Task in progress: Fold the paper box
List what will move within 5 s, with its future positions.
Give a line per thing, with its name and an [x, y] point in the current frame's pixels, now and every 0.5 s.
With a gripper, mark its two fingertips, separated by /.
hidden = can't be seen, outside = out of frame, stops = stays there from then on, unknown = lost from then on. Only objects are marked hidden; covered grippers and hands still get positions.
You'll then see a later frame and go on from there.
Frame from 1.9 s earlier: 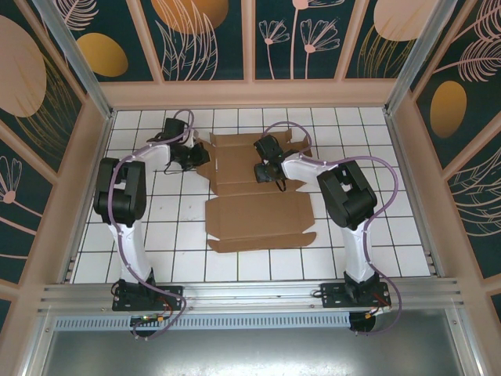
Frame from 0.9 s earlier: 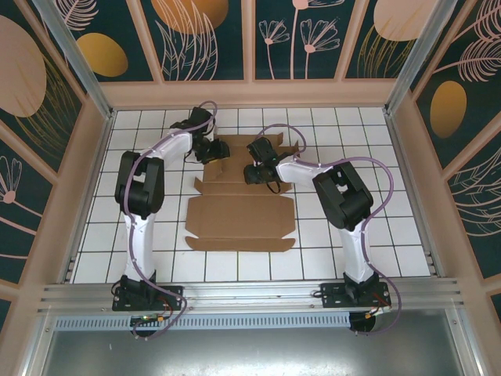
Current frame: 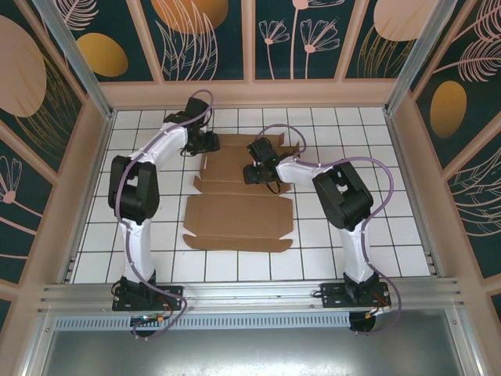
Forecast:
brown cardboard box blank: [241, 192] [241, 192] [240, 192] [240, 194] [240, 194] [240, 194] [238, 195] [234, 198] [232, 197] [229, 197] [228, 197]
robot's left gripper: [202, 150]/[214, 148] [191, 148]/[191, 148] [194, 155]/[194, 155] [184, 125]/[196, 124] [217, 164]/[224, 161] [223, 181]/[228, 177] [223, 178]/[230, 174] [230, 157]/[243, 142] [228, 142]/[236, 123] [228, 142]/[234, 126] [229, 138]/[232, 132]
robot's right gripper: [249, 177]/[261, 175] [250, 177]/[260, 175] [250, 177]/[260, 175] [249, 175]/[264, 173] [280, 127]/[295, 129] [278, 144]/[288, 145] [284, 149]/[285, 149] [281, 146]/[282, 146] [276, 144]/[277, 144] stops

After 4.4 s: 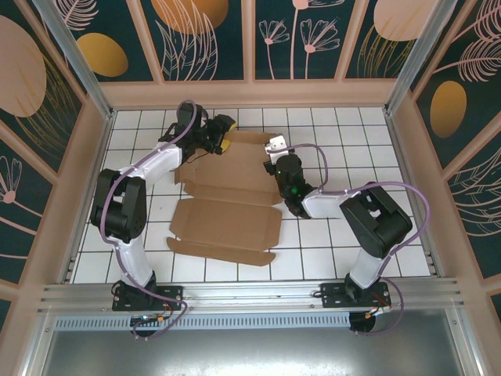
brown cardboard box blank: [229, 197] [228, 197] [227, 196] [222, 193] [216, 190] [211, 193] [214, 188] [220, 177] [226, 169] stops
robot's left gripper: [228, 140]/[234, 125] [229, 139]/[232, 130] [223, 143]/[231, 124] [222, 131]/[231, 113] [225, 131]/[228, 125] [226, 143]/[227, 142] [229, 138]/[229, 138] [234, 127]/[234, 127] [235, 131]/[235, 131] [235, 134]/[237, 127] [229, 132]/[231, 124]
robot's right gripper: [276, 145]/[279, 143] [274, 142]/[279, 141] [276, 143]/[281, 141] [269, 144]/[275, 141] [267, 145]/[275, 142] [256, 149]/[280, 136] [266, 128]/[281, 125] [257, 138]/[278, 138] [250, 147]/[266, 147] [248, 149]/[262, 148] [248, 150]/[260, 149]

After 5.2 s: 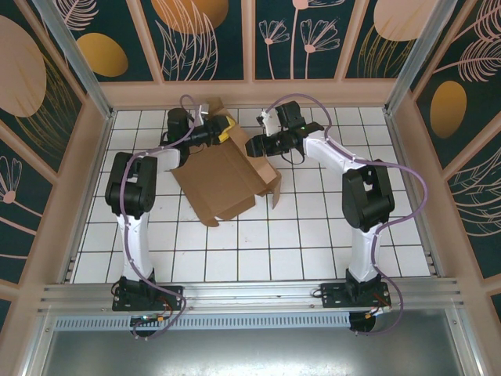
robot's left gripper: [232, 130]/[233, 123] [224, 127]/[224, 127] [214, 131]/[214, 131] [206, 137]/[206, 137] [209, 132]/[209, 132] [211, 136]/[211, 136] [212, 134]/[212, 133] stops
robot's right gripper: [247, 151]/[258, 150] [249, 145]/[263, 143] [261, 124]/[276, 123] [256, 201]/[256, 201] [262, 202]/[262, 202] [273, 202]/[274, 202] [272, 149]/[288, 152] [267, 130]/[280, 139] [257, 134]/[267, 141] [270, 150]/[282, 155] [273, 171]/[274, 172]

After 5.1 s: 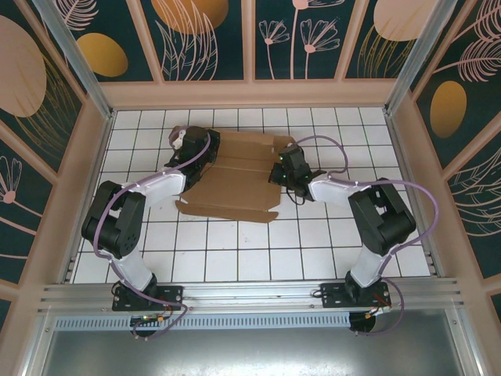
robot's right gripper: [276, 172]/[276, 172] [289, 163]/[289, 163] [270, 160]/[272, 161] [280, 145]/[290, 146] [313, 147]/[323, 146] [281, 157]/[290, 152] [276, 157]/[283, 151] [297, 147]/[303, 141] [287, 150]/[294, 143] [272, 154]/[279, 146] [267, 156]/[275, 147]

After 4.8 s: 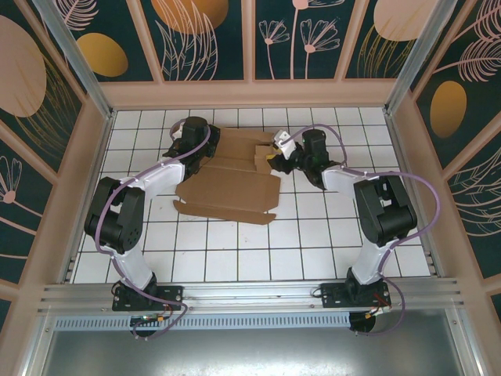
brown cardboard box blank: [227, 174] [229, 172] [231, 168] [233, 167] [239, 172] [252, 186] [262, 197] [258, 196] [255, 196] stops
robot's left gripper: [216, 131]/[216, 131] [216, 132]/[216, 132] [215, 133]/[215, 133] [215, 133]/[215, 133] [212, 140]/[216, 129] [166, 124]/[182, 109] [217, 155]/[224, 146] [234, 155]/[241, 147] [213, 138]/[223, 132] [196, 142]/[208, 133] [202, 156]/[214, 145]
robot's right gripper: [268, 157]/[274, 149] [269, 155]/[278, 147] [272, 145]/[276, 142] [274, 141]/[275, 141] [276, 143]/[277, 143] [278, 155]/[279, 154] [282, 157]/[284, 156] [279, 154]/[280, 153] [287, 160]/[288, 159] [292, 162]/[294, 162] [295, 168]/[297, 168]

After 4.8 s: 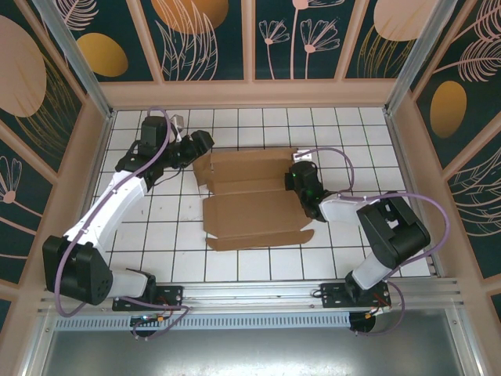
robot's left gripper: [199, 151]/[212, 141] [203, 163]/[217, 152] [216, 160]/[222, 153] [207, 147]/[214, 143] [214, 175]/[216, 174] [201, 171]/[203, 170] [206, 171]/[208, 170] [191, 174]/[196, 171] [182, 168]/[192, 160] [183, 171]/[193, 160] [189, 180]/[197, 171]

